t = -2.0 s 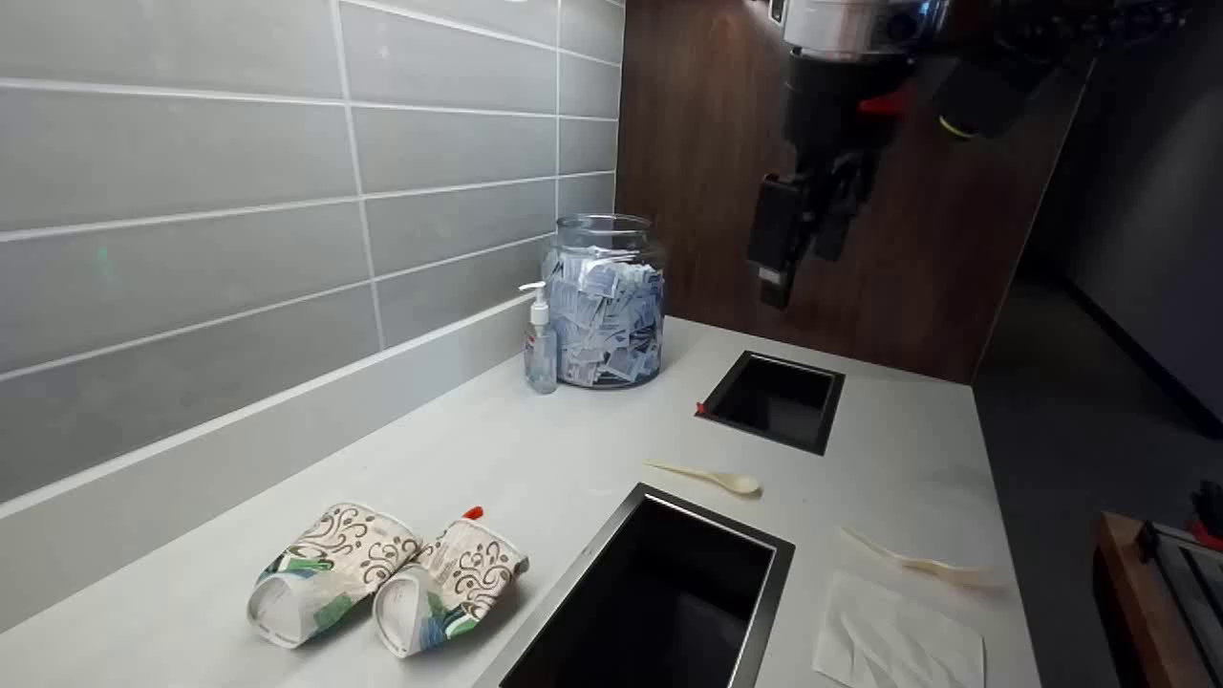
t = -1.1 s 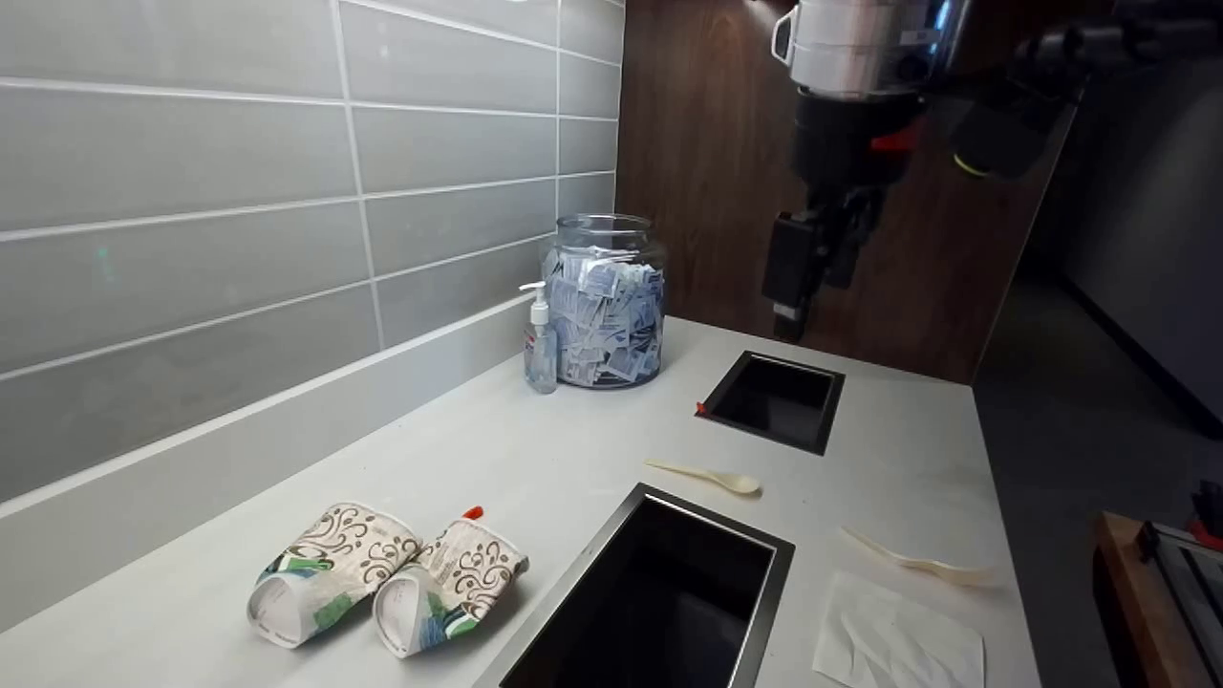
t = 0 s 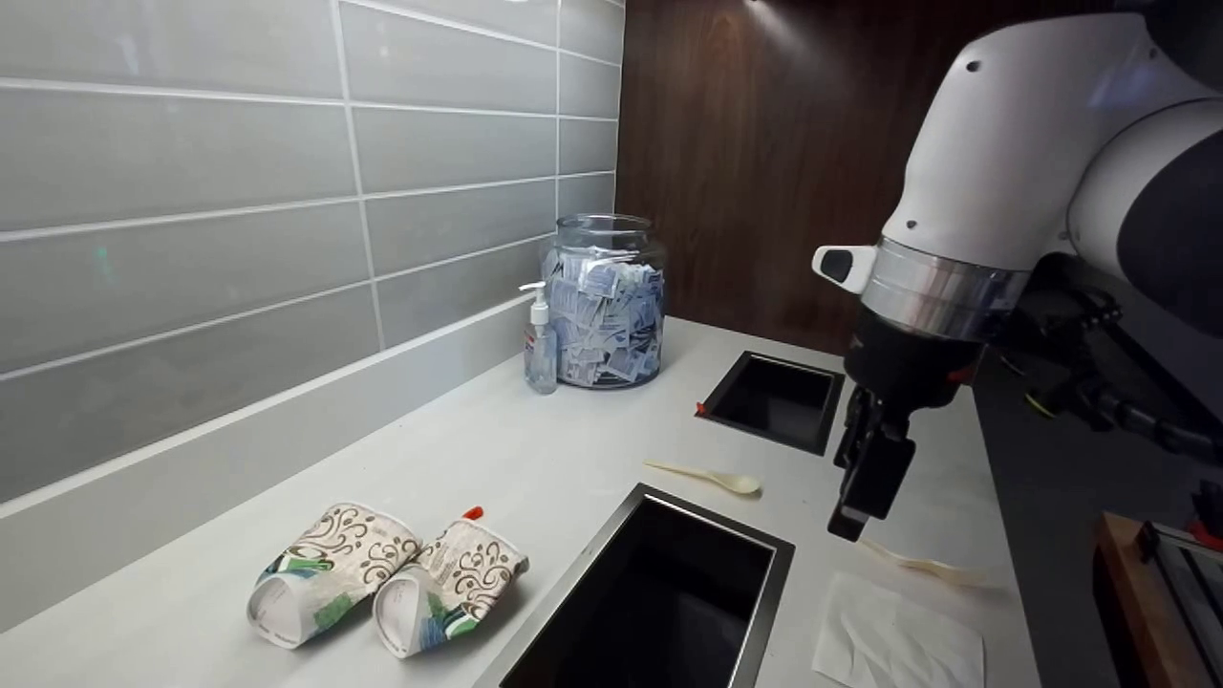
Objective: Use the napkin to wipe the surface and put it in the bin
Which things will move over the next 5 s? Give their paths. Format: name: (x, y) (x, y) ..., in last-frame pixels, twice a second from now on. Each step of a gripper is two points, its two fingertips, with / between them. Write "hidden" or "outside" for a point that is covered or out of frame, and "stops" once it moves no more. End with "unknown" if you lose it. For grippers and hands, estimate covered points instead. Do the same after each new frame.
white paper napkin: (900, 644) (900, 644) (900, 644) (900, 644) (900, 644) (898, 645) (896, 646) (880, 642) (889, 642) (922, 658) hidden
gripper: (843, 469)/(842, 532) (836, 480)/(842, 547) (828, 504)/(858, 576) (824, 533)/(859, 609) (840, 569)/(883, 650) (856, 606)/outside (850, 618)/(877, 675) (853, 634)/(856, 642) (866, 639)/(866, 640) (901, 651)/(902, 652) (957, 675)/(958, 677)

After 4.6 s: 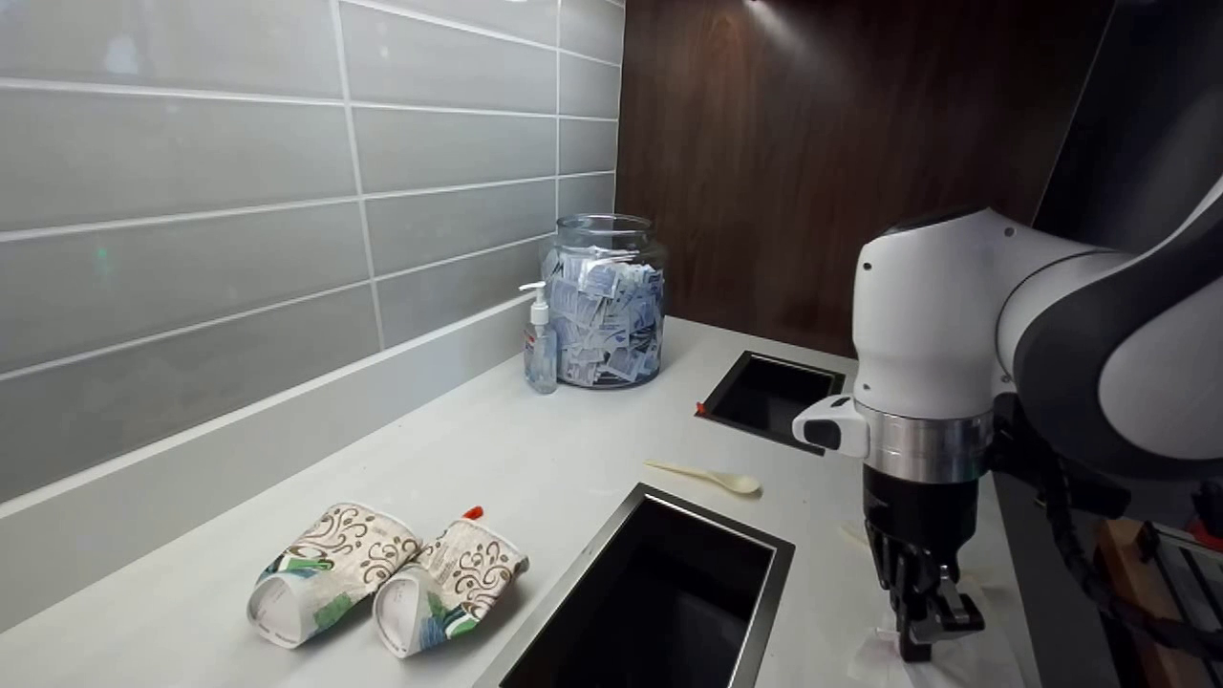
gripper: (912, 654)/(913, 655) (966, 685)/(967, 686) outside outside outside outside outside (845, 675)/outside (856, 668)/outside (859, 682)/outside outside

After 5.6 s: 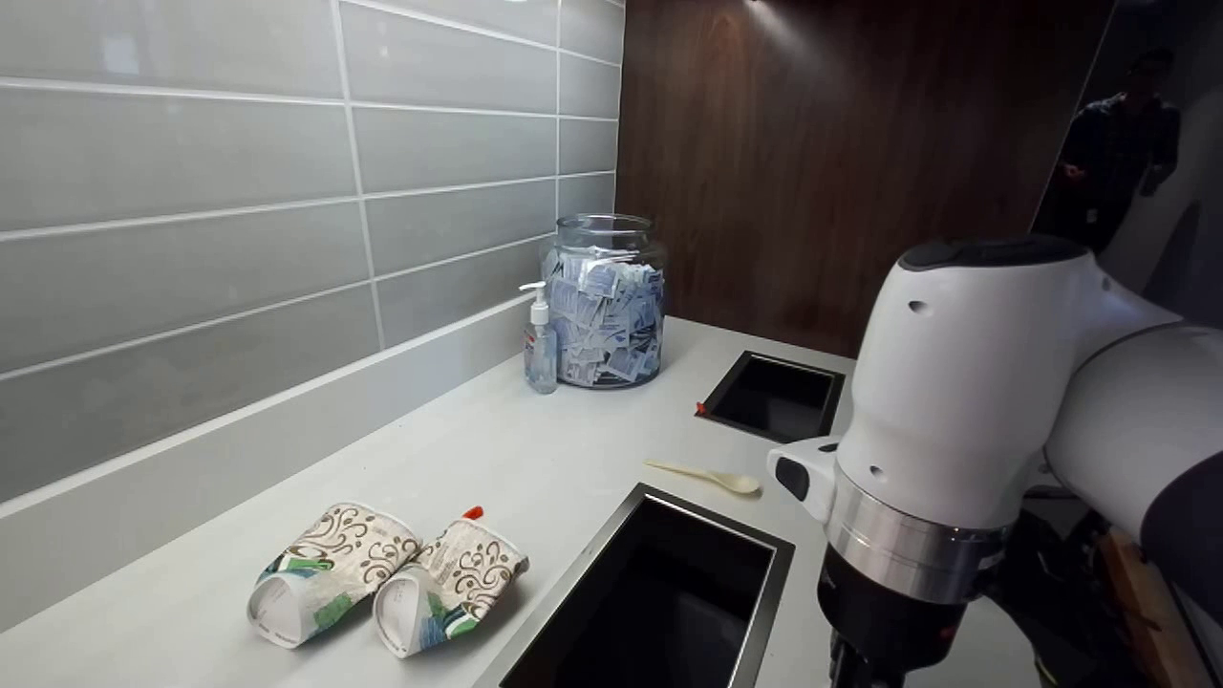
white paper napkin: hidden hidden hidden (799, 686) (762, 673) (719, 643) (675, 612) (653, 603) (640, 621) hidden hidden
gripper: outside outside outside outside (748, 639)/(744, 657) (702, 593)/(697, 609) (658, 570)/(650, 583) (640, 561)/(632, 574) (641, 554)/(624, 580) (651, 533)/(612, 595) (677, 514)/(640, 583)

